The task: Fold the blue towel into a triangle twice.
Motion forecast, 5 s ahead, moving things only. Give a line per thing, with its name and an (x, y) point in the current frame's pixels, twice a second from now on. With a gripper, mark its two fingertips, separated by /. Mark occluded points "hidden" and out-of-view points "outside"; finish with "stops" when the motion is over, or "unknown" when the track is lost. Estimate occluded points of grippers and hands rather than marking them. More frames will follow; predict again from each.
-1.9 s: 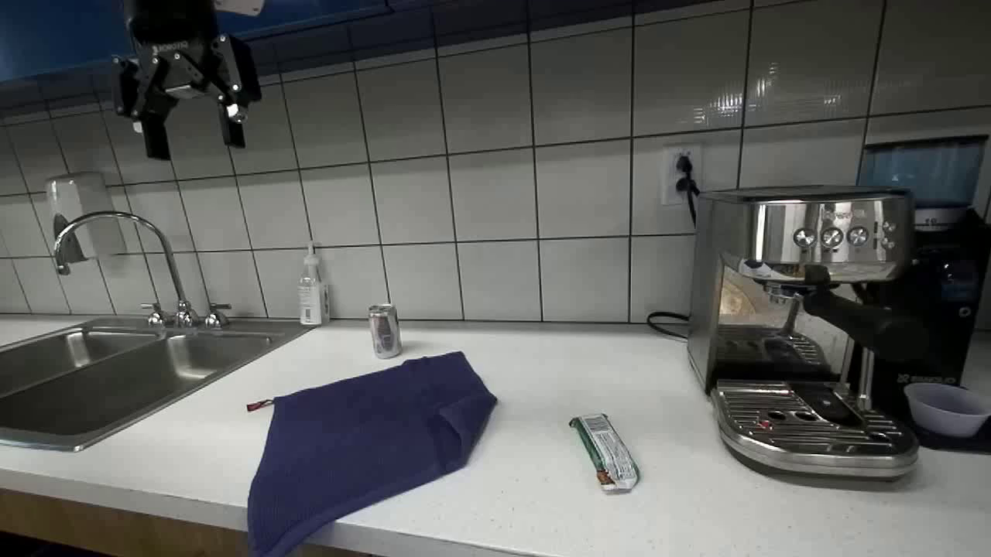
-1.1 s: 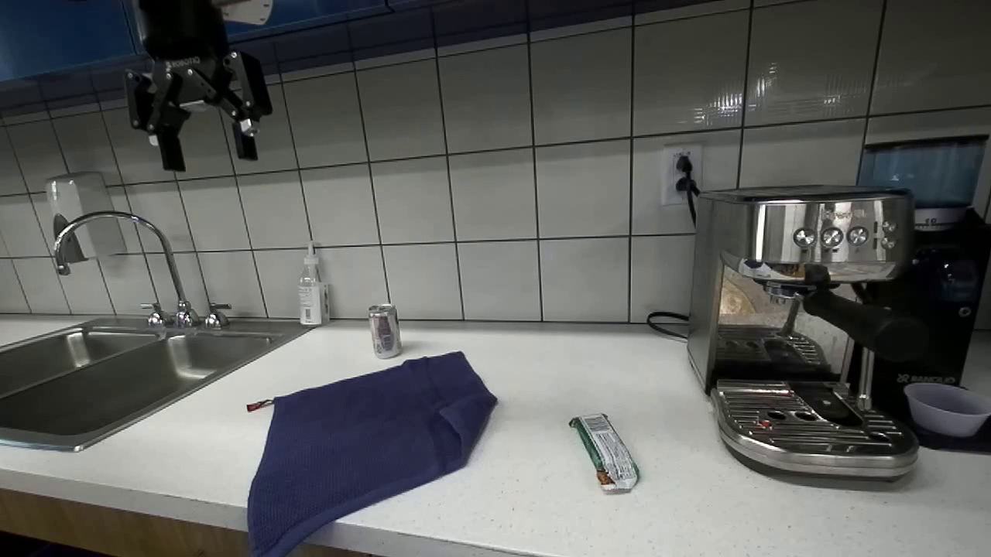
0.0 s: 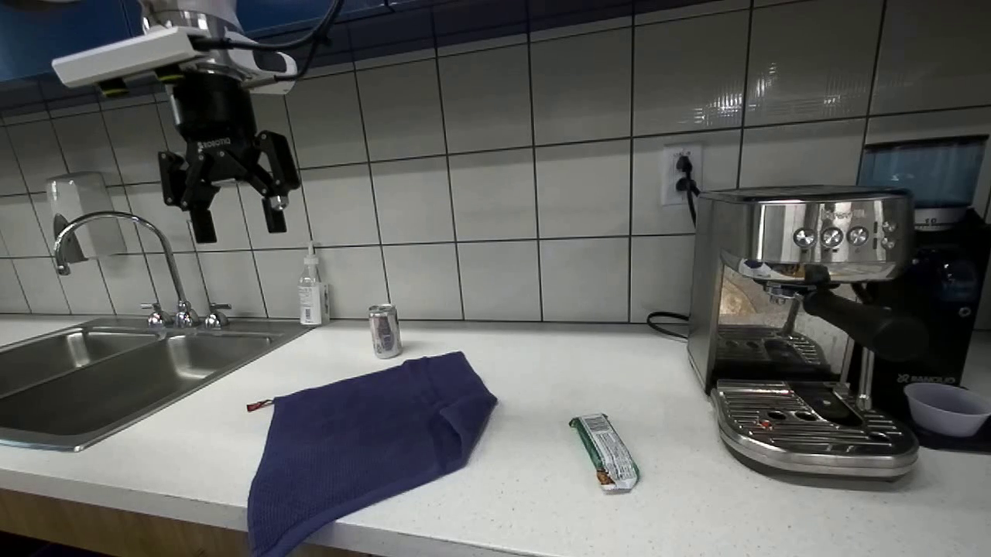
gripper: (280, 232)/(212, 242) (310, 261)/(244, 273) (355, 286)/(293, 299) (384, 320)/(325, 332) (400, 349)/(344, 362) (421, 371)/(368, 384) (444, 389)/(393, 402) (462, 403)/(414, 413) (479, 410)/(431, 420) (490, 418)/(443, 427) (492, 422)/(448, 430)

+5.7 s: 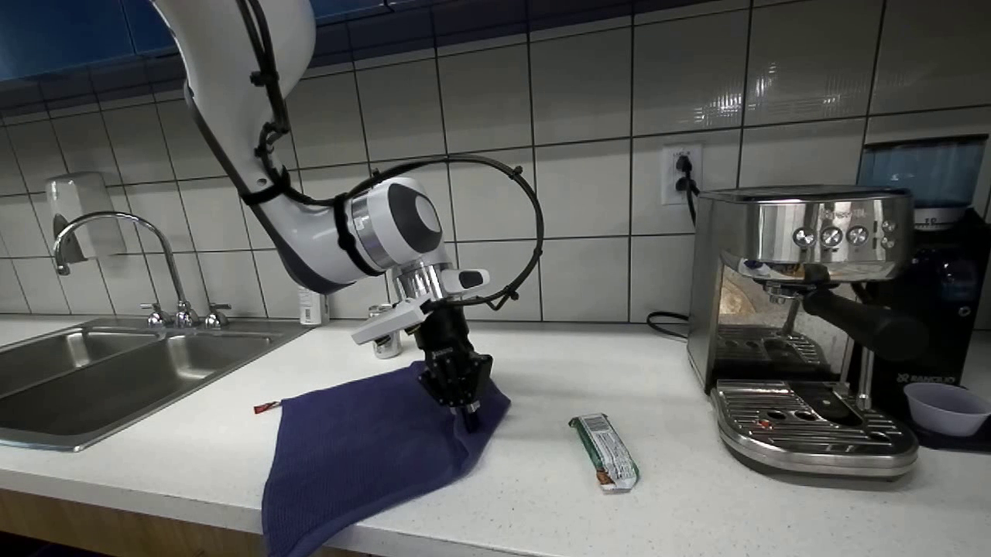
blue towel: (375, 441) (375, 441) (373, 440) (365, 438) (357, 435) (352, 433) (348, 431) (344, 426) (337, 423) stops
gripper: (475, 431)/(471, 432) (475, 429)/(472, 430) (468, 413)/(465, 413) (439, 400)/(436, 401) (404, 389)/(401, 389) (370, 383)/(367, 384) (344, 382)/(341, 383) (325, 380)/(322, 381) (307, 381)/(303, 381) (298, 381)/(294, 381) (296, 380)/(293, 380)

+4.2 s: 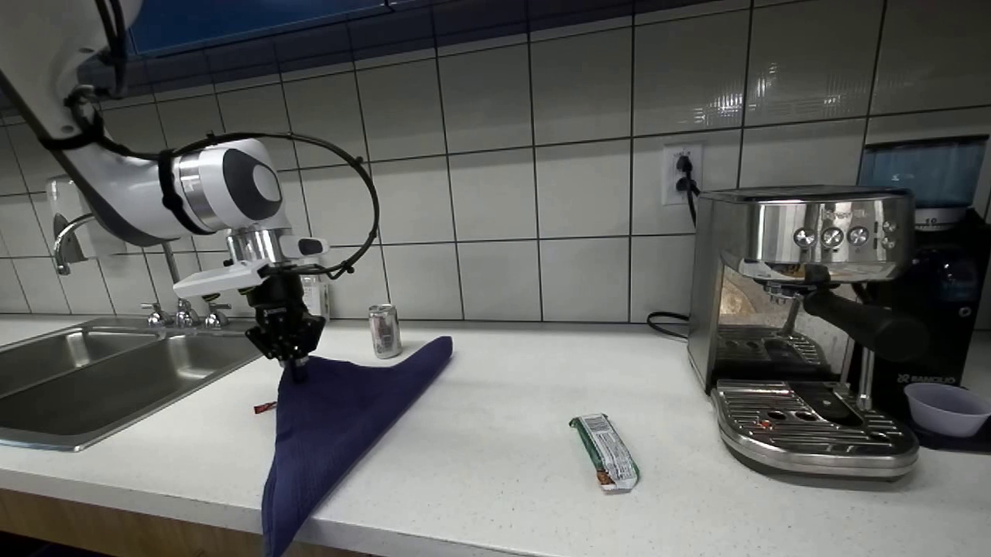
gripper: (302, 381)/(299, 382) (296, 380)/(293, 381) (296, 380)/(293, 381) (295, 383)/(292, 384) (296, 384)/(293, 385) (296, 385)/(293, 385) (304, 385)/(283, 388) (314, 378)/(268, 384) (314, 381)/(266, 387) (307, 392)/(257, 395) (303, 407)/(249, 405)

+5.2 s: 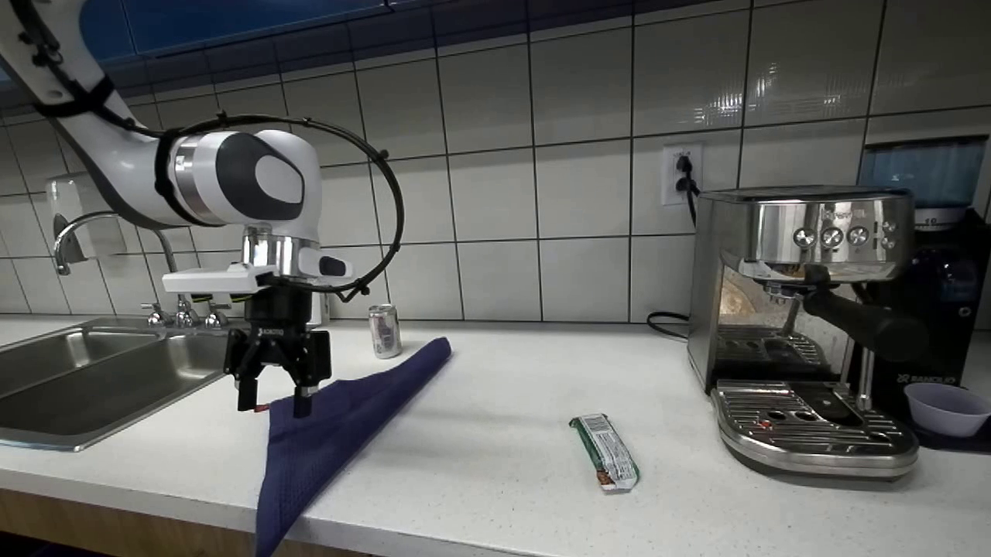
gripper: (303, 416)/(249, 411) (295, 438)/(243, 425) (286, 463)/(237, 442) (271, 493)/(226, 463) (251, 520)/(218, 479) (269, 526)/(238, 483) (283, 533)/(254, 489) (284, 549)/(255, 503) outside/(251, 512) stops

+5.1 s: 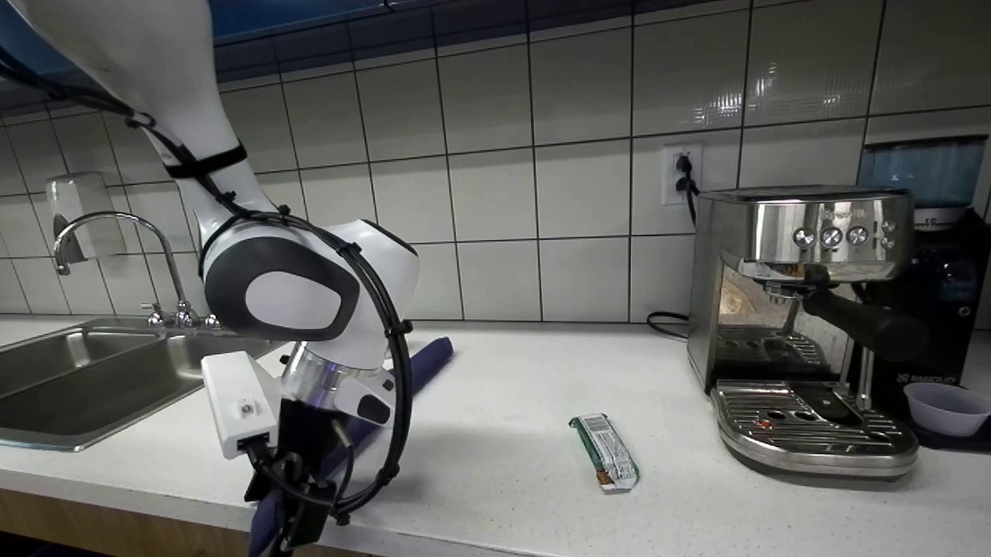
blue towel: (333, 435) (333, 435) (332, 433) (331, 430) (329, 421) (330, 416) (336, 413) (341, 411) (344, 409) (346, 406) (349, 402)
gripper: outside/(252, 505) outside/(252, 504) (271, 551)/(255, 517) (272, 532)/(271, 530) (260, 492)/(258, 490) (240, 450)/(237, 448) (264, 421)/(262, 419) (304, 400)/(302, 398) (326, 384)/(324, 383) (340, 369)/(338, 369) (356, 363)/(354, 362)

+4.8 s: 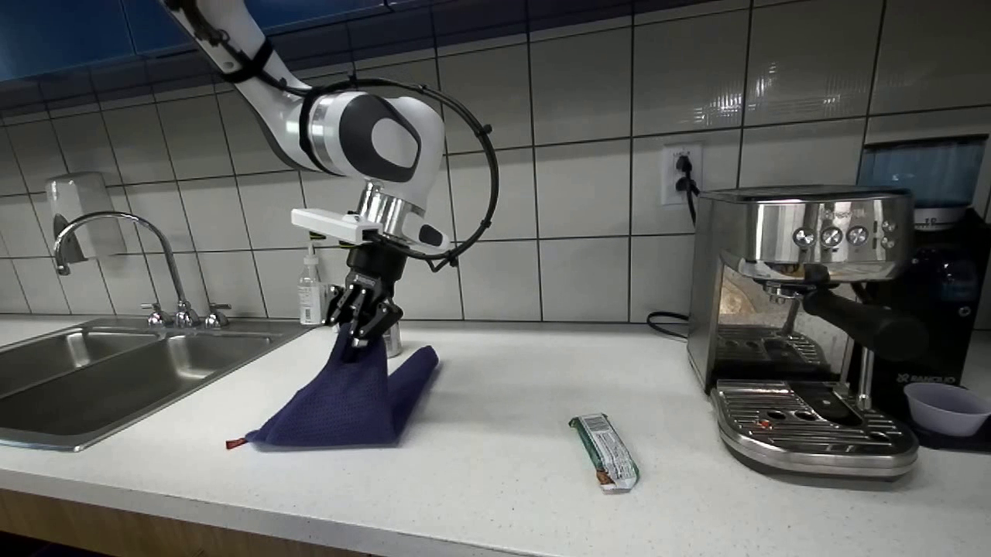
blue towel: (347, 402) (353, 401) (359, 398) (364, 394) stops
gripper: (349, 364)/(347, 363) (366, 362)/(364, 361) (377, 358)/(376, 357) (380, 354)/(379, 354) (382, 354)/(380, 353) (389, 355)/(368, 345) (396, 352)/(363, 337) (397, 347)/(362, 333) (389, 346)/(348, 332) (376, 352)/(326, 341) (361, 355)/(303, 347)

